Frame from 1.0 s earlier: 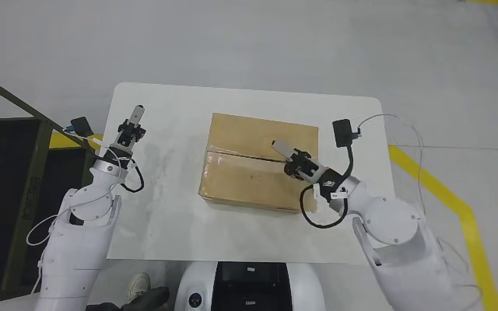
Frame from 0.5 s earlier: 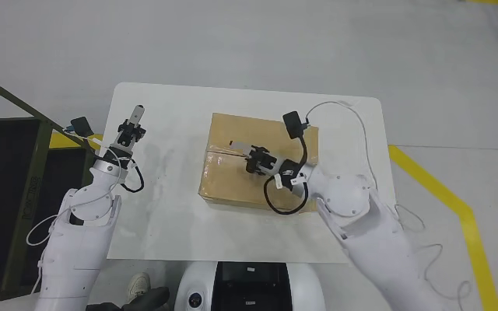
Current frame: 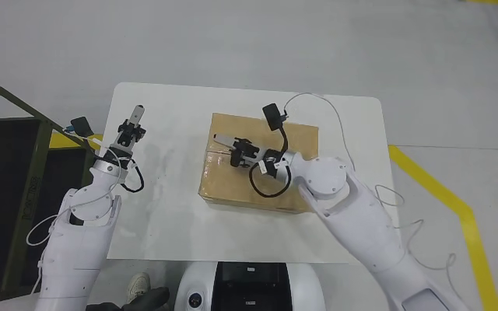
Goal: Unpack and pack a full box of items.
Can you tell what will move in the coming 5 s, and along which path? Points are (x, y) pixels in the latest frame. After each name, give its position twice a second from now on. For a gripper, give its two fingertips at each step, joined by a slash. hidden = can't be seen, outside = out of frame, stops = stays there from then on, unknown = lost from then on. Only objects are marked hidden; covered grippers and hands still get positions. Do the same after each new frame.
robot's right gripper: (215, 135)/(233, 155) (225, 131)/(241, 154) (246, 133)/(260, 158) (273, 135)/(284, 162) (291, 140)/(302, 168) (310, 141)/(319, 171) (331, 133)/(335, 164) (280, 128)/(285, 153) (211, 128)/(227, 150) (184, 126)/(204, 147) (184, 121)/(203, 148)

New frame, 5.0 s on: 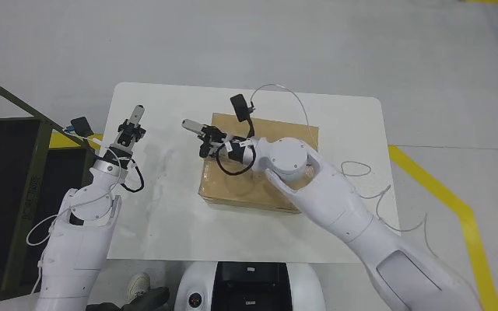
robot's right gripper: (184, 121)/(203, 148) (191, 127)/(210, 152) (215, 135)/(233, 160) (248, 136)/(260, 162) (277, 136)/(283, 163) (305, 133)/(304, 161) (323, 137)/(317, 164) (332, 141)/(322, 168) (325, 140)/(316, 167) (361, 131)/(344, 156) (390, 123)/(366, 148)

